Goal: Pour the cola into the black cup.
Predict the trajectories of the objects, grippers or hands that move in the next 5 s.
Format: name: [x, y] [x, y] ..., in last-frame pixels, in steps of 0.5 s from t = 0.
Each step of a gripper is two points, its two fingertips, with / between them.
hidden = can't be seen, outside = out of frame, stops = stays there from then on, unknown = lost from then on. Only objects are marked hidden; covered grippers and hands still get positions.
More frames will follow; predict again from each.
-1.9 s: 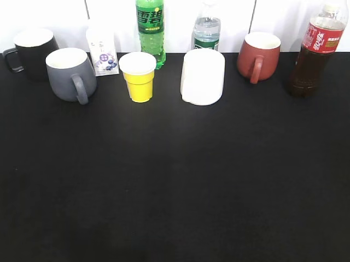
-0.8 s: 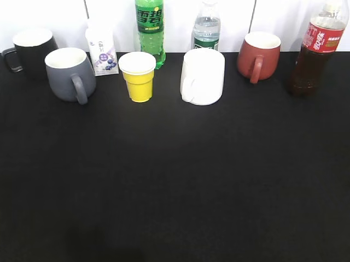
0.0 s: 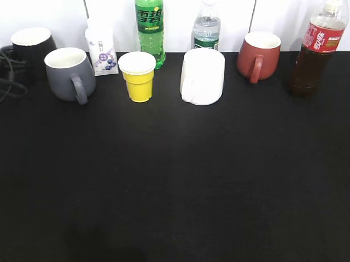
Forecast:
black mug: [33, 54] [22, 23] [32, 25] [66, 63] [68, 64] [73, 69] [79, 74] [101, 96] [120, 116] [120, 118] [122, 120]
cola bottle with red label: [317, 50] [317, 50] [317, 50] [317, 50] [315, 47] [308, 32] [301, 17] [241, 35] [188, 56] [186, 59] [185, 58]
robot's left gripper: [5, 58]/[16, 57] outside [4, 12]/[5, 12] [34, 39]/[36, 39] [34, 39]/[36, 39] [34, 39]/[36, 39] [53, 47]/[54, 48] [102, 78]/[103, 79] [100, 87]/[101, 88] [100, 86]/[102, 87] [103, 86]/[105, 87]
robot's right gripper: outside outside outside [334, 80]/outside [304, 70]/[336, 70] [295, 67]/[320, 66] [309, 47]/[328, 45] [200, 63]/[216, 43] [214, 64]/[221, 40] [219, 51]/[224, 27] [220, 49]/[224, 25]

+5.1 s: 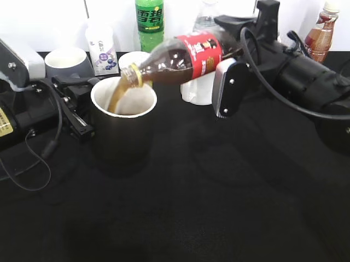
black mug: [122, 121] [120, 119] [81, 94] [42, 70] [16, 51] [30, 52] [45, 53] stops
cola bottle with red label: [185, 57] [187, 56] [233, 43] [278, 29] [314, 19] [318, 19] [323, 20] [320, 31] [318, 43] [316, 52] [316, 52]
robot's left gripper: [103, 86]/[105, 87] [103, 84]/[104, 85] [101, 82]/[102, 83] [77, 64]/[79, 65] outside [2, 38]/[4, 38] [20, 48]/[30, 47] outside/[6, 56] outside outside outside
robot's right gripper: [221, 45]/[224, 21] [221, 44]/[224, 20] [219, 45]/[227, 20] [219, 49]/[239, 42] [317, 29]/[338, 31] [301, 33]/[321, 32] [299, 34]/[320, 32] [313, 30]/[334, 31] [305, 59]/[322, 61] [297, 64]/[324, 65] [326, 125]/outside

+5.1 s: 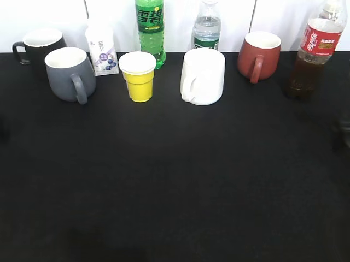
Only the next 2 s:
robot's left gripper: outside/[5, 136] outside stops
robot's right gripper: [342, 154]/outside outside stops

